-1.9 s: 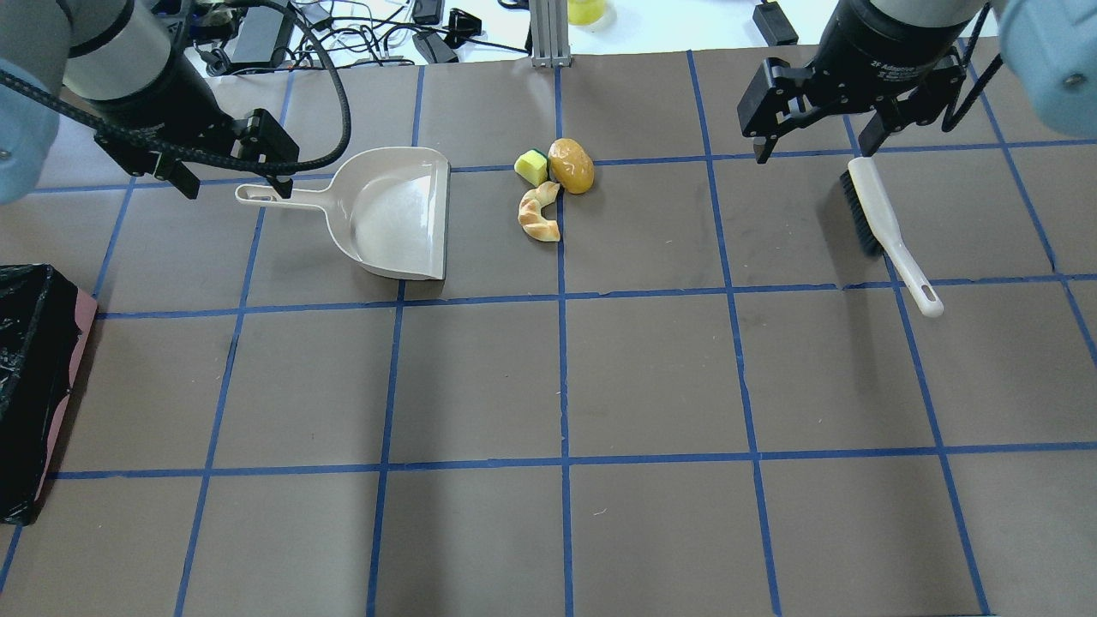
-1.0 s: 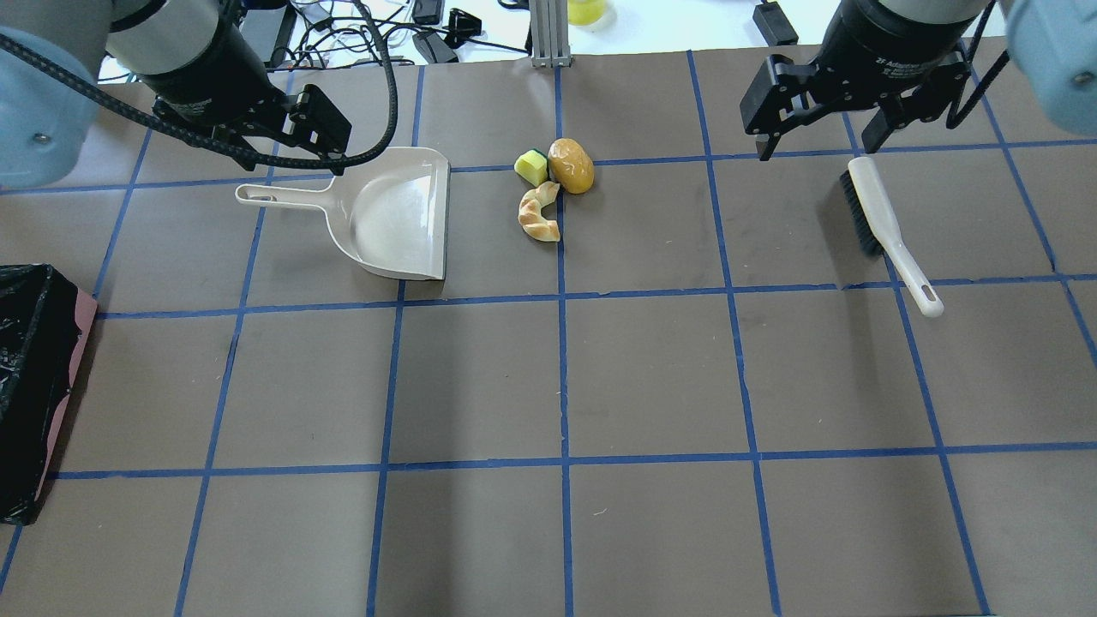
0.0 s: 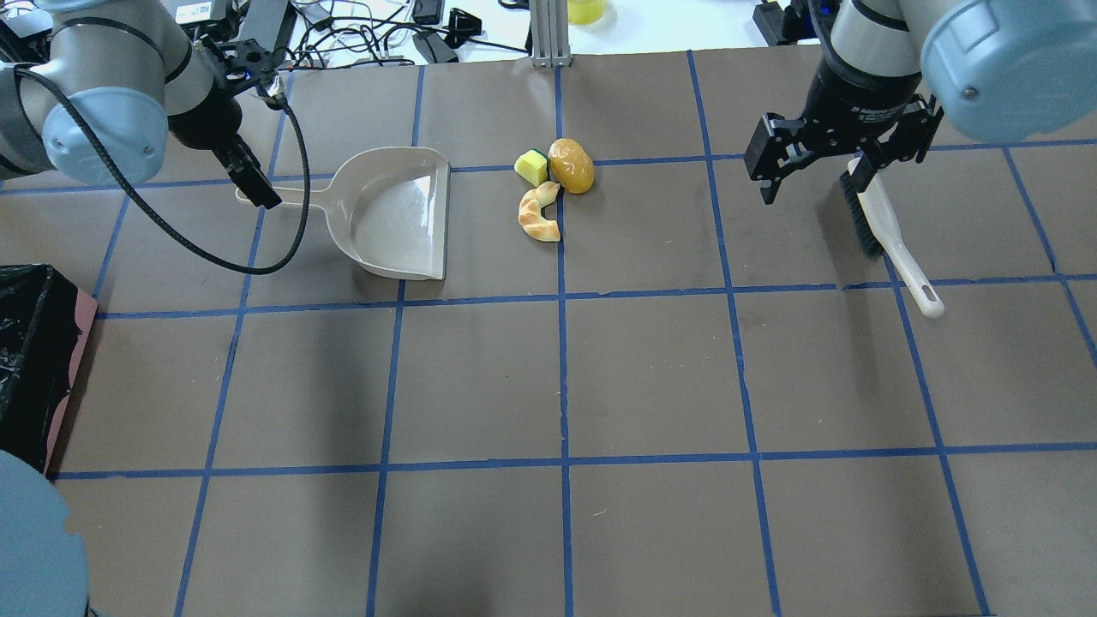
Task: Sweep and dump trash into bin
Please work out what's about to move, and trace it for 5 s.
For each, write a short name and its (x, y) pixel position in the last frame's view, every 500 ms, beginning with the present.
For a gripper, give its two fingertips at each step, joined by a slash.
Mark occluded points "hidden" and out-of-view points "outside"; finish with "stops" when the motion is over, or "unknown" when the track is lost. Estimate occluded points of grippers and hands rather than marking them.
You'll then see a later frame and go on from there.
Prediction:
white brush with black bristles: (888, 231) (888, 231) (888, 231) (888, 231) (888, 231) (888, 231) (888, 231) (892, 227) (870, 201) (780, 174) (697, 160)
robot's left gripper: (246, 155)/(275, 202) (249, 120)/(242, 175) (255, 139)/(247, 189) (266, 172)/(258, 218) (272, 182)/(264, 223) (275, 191)/(270, 219) (276, 197)/(273, 213) (275, 192)/(273, 208) (277, 190)/(276, 206) stops
robot's right gripper: (769, 196)/(853, 187) (859, 220)/(939, 210) (875, 251)/(946, 242) (889, 267)/(952, 260) (894, 284)/(955, 280) (894, 291)/(943, 288) (904, 294)/(935, 293) (914, 292)/(933, 291) (904, 267)/(923, 265) (792, 236)/(812, 233) (711, 208)/(730, 204)

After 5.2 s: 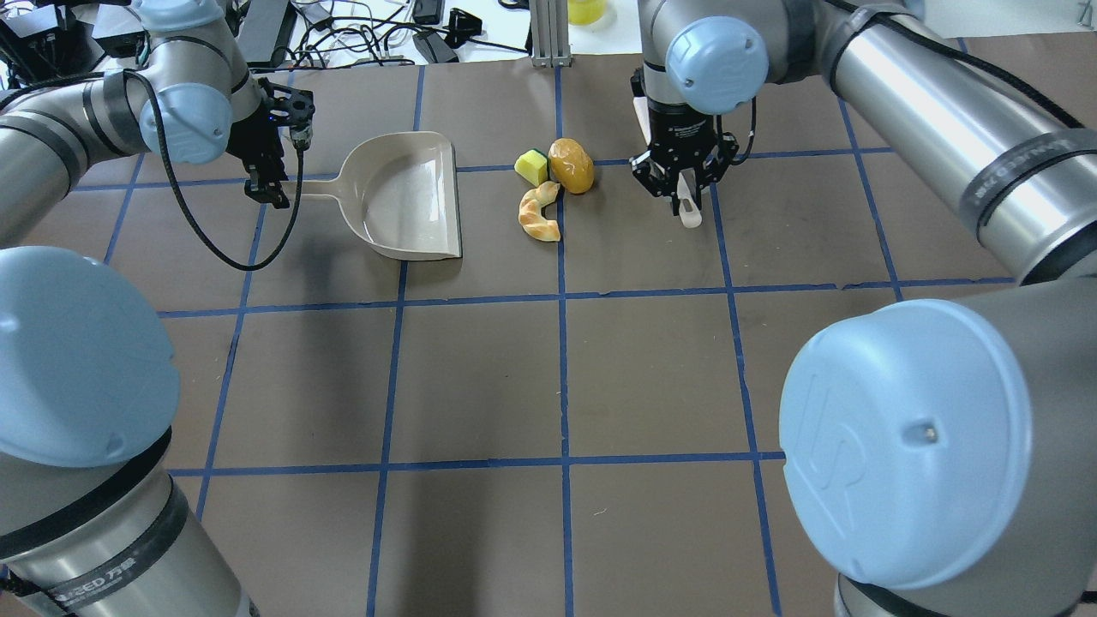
white brush with black bristles: (665, 156) (608, 175) (552, 193) (505, 202) (481, 207) (431, 214) (417, 205) (402, 196) (388, 187) (422, 174) (512, 139)
yellow and green sponge: (531, 166) (516, 169) (499, 171) (461, 166) (449, 163) hidden hidden hidden hidden hidden (406, 161)
brown potato: (571, 166) (551, 168) (531, 170) (495, 178) hidden hidden hidden hidden hidden (379, 194) (368, 186)
croissant: (538, 211) (528, 213) (517, 215) (489, 219) (475, 219) hidden hidden hidden (405, 233) (407, 231) (393, 226)
robot's left gripper: (284, 190)/(283, 207) (286, 191)/(285, 208) (288, 191)/(287, 208) (289, 191)/(287, 207) (289, 190)/(287, 207) (289, 190)/(287, 206) (290, 191)/(289, 208) (289, 190)/(288, 206) (288, 188)/(287, 205) (291, 185)/(290, 202) (261, 178)/(259, 195)
robot's right gripper: (679, 211)/(697, 207) (611, 231)/(629, 227) (563, 248)/(580, 246) (514, 262)/(531, 262) (468, 269)/(485, 271) (430, 272)/(448, 275) (391, 268)/(408, 274) (356, 252)/(373, 260) (349, 235)/(366, 244) (394, 225)/(412, 233) (532, 185)/(552, 189)

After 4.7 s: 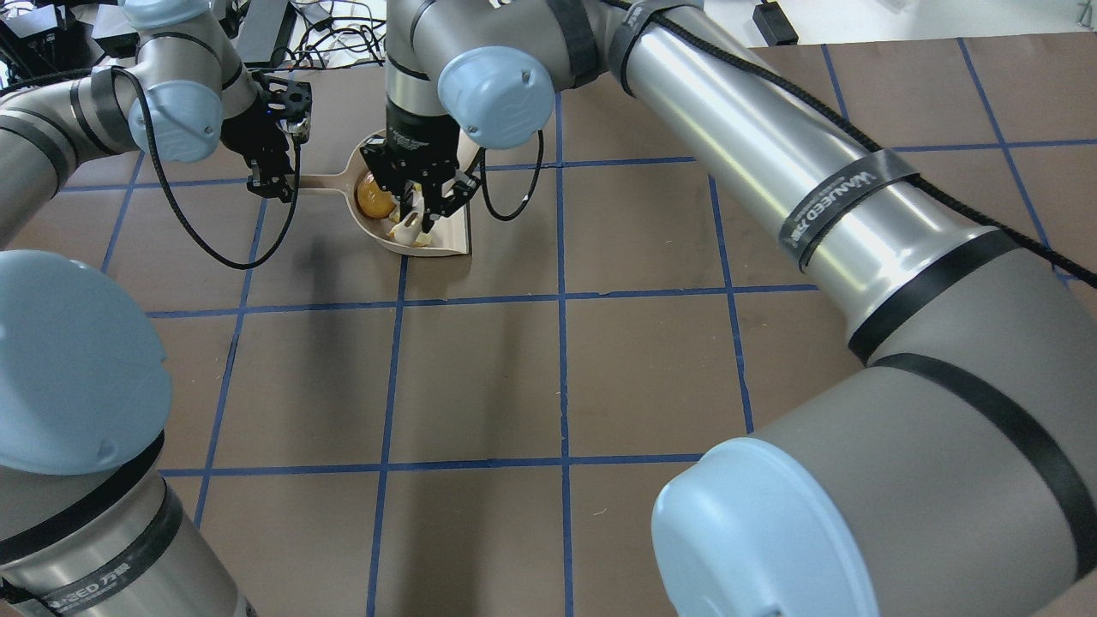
beige dustpan: (386, 190) (341, 188) (196, 206) (104, 230) (12, 254) hidden hidden hidden hidden hidden hidden
white brush with black bristles: (437, 168) (568, 129) (747, 128) (820, 167) (892, 206) (899, 217) (895, 223) (892, 230) stops
yellow and green sponge: hidden (382, 163) (255, 175) hidden hidden hidden hidden hidden hidden hidden hidden
brown potato: (379, 194) (340, 187) (207, 206) hidden hidden hidden hidden hidden hidden hidden hidden
croissant: (410, 230) (359, 230) (209, 259) hidden hidden hidden hidden hidden hidden hidden hidden
robot's left gripper: (291, 182)/(290, 199) (227, 175)/(223, 193) (41, 192)/(29, 211) outside outside outside outside outside outside outside outside
robot's right gripper: (433, 210)/(451, 218) (601, 176)/(622, 179) (796, 193)/(819, 193) (919, 235)/(940, 235) (927, 273)/(946, 271) (923, 280)/(942, 279) (918, 289)/(937, 287) (915, 293)/(934, 292) (912, 295)/(933, 294) (902, 293)/(944, 291) (899, 285)/(955, 283)

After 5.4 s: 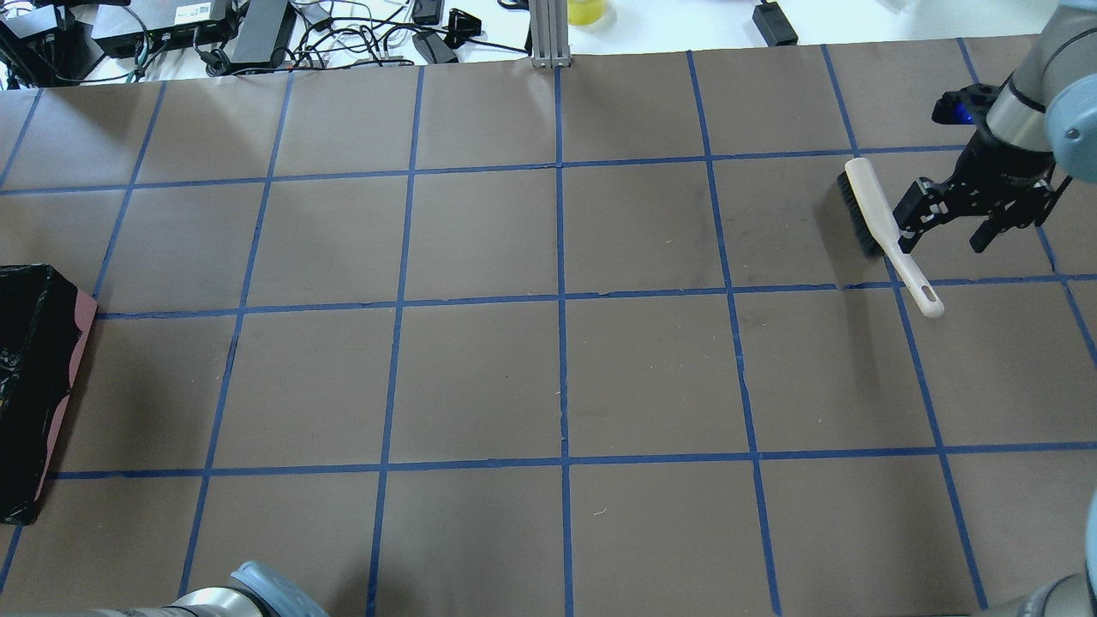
beige dustpan: hidden hidden hidden hidden hidden hidden (83, 250) (180, 205) (260, 166) (328, 164) (362, 176)
robot's left gripper: outside outside outside outside outside outside outside (93, 160)/(85, 185) (186, 136)/(180, 156) (250, 145)/(245, 162) (271, 162)/(268, 178)
robot's right gripper: (906, 250)/(970, 249) (959, 173)/(1049, 173) (946, 113)/(1048, 115) (774, 134)/(878, 141) (761, 130)/(868, 127) (750, 135)/(846, 127) (753, 133)/(850, 125) (749, 143)/(845, 136) (742, 168)/(835, 162) (744, 165)/(837, 159) (745, 148)/(839, 142)

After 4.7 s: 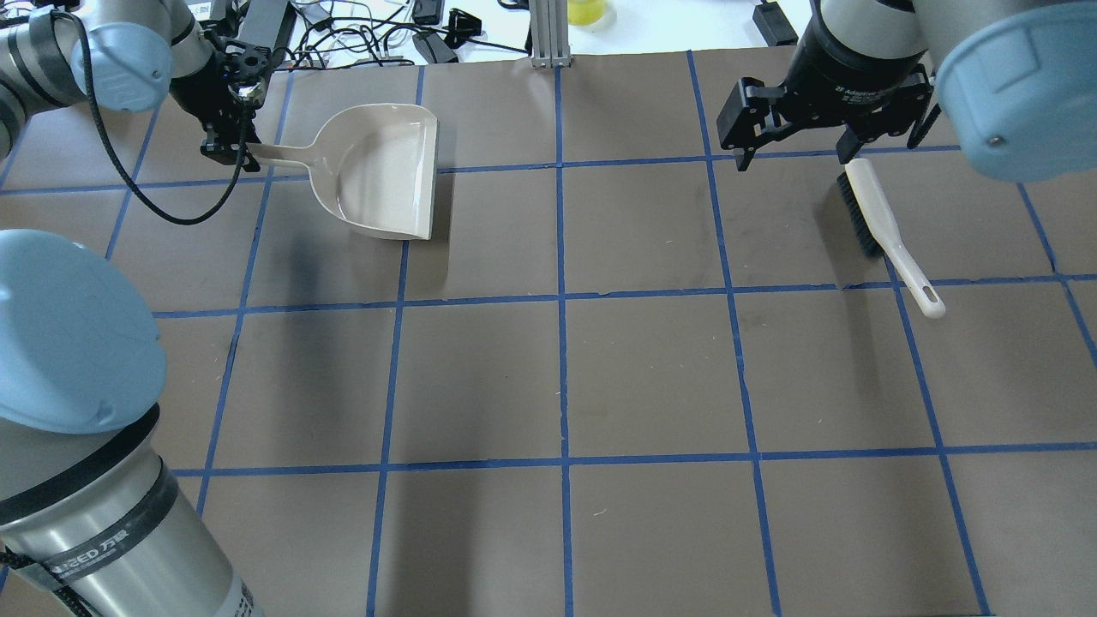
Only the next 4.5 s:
beige dustpan: (351, 168) (369, 180) (377, 204) (380, 213) stops
robot's left gripper: (258, 153)/(254, 169) (278, 166)/(276, 181) (283, 185)/(278, 200) (288, 189)/(283, 205) (286, 161)/(280, 200) (316, 117)/(327, 165) (299, 105)/(332, 153) (230, 137)/(302, 164) (203, 182)/(292, 186) (205, 175)/(295, 179)

